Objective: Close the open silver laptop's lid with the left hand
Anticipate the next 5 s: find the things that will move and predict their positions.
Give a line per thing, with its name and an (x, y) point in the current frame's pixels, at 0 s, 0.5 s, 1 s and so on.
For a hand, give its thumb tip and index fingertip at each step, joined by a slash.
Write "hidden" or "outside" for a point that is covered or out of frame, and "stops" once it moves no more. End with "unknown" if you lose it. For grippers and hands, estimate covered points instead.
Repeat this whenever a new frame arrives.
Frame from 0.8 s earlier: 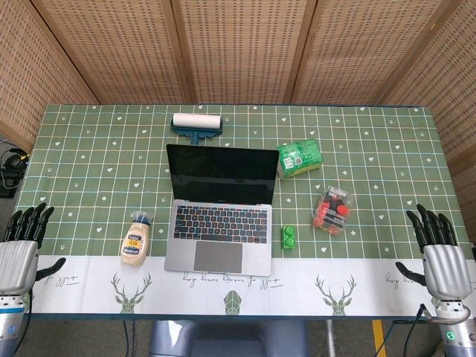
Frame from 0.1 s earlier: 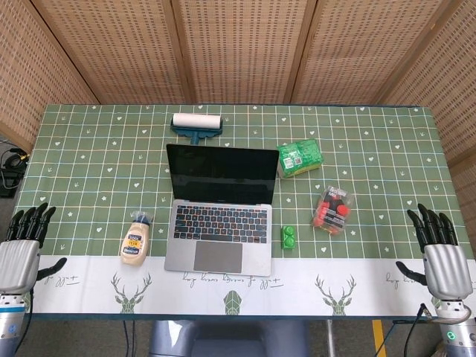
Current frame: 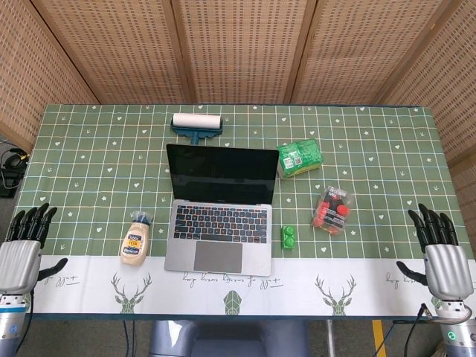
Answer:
silver laptop: (221, 210) (221, 210) (221, 210) (221, 210) (221, 210) (220, 215) (219, 225) (219, 234) (219, 238) stops
left robot hand: (67, 260)/(57, 208) (82, 222)/(89, 182) (128, 180)/(147, 152) (178, 161)/(200, 136) (206, 160)/(227, 139) (210, 166)/(226, 154) (210, 181)/(224, 174) (211, 210)/(224, 206) (209, 242)/(222, 240) (206, 261)/(220, 258) (204, 262)/(220, 253)
right robot hand: (398, 263)/(409, 210) (409, 258)/(425, 206) (420, 253)/(442, 201) (427, 250)/(453, 199) (431, 249)/(459, 198) (429, 250)/(457, 198) (426, 252)/(453, 199) (424, 254)/(449, 201) stops

